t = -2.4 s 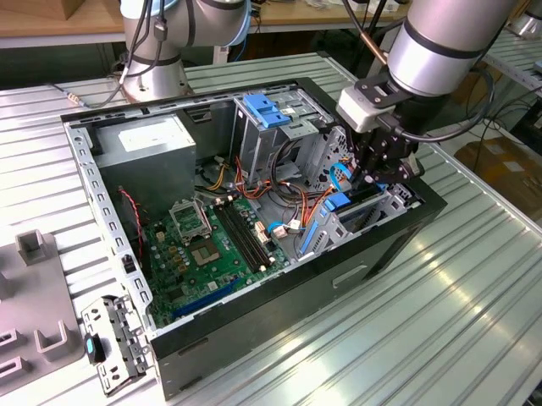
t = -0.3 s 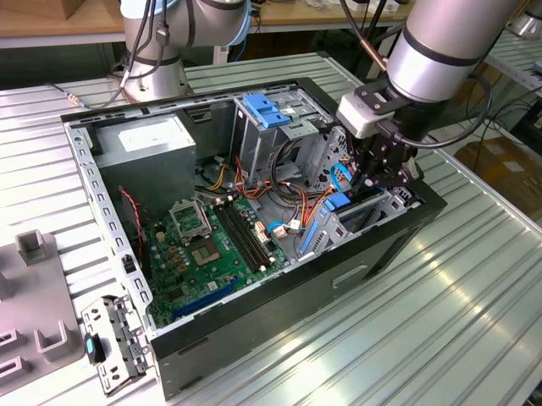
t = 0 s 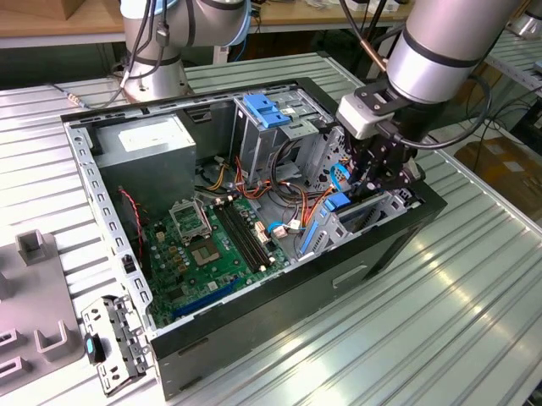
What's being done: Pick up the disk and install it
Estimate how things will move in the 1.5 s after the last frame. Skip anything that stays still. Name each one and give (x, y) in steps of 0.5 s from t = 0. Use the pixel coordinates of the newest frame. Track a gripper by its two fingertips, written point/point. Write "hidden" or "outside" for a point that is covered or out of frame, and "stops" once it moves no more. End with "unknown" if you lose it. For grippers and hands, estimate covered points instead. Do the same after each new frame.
gripper: (357, 181)/(362, 188) (357, 176)/(366, 186) (361, 171)/(369, 181) (365, 176)/(365, 176)

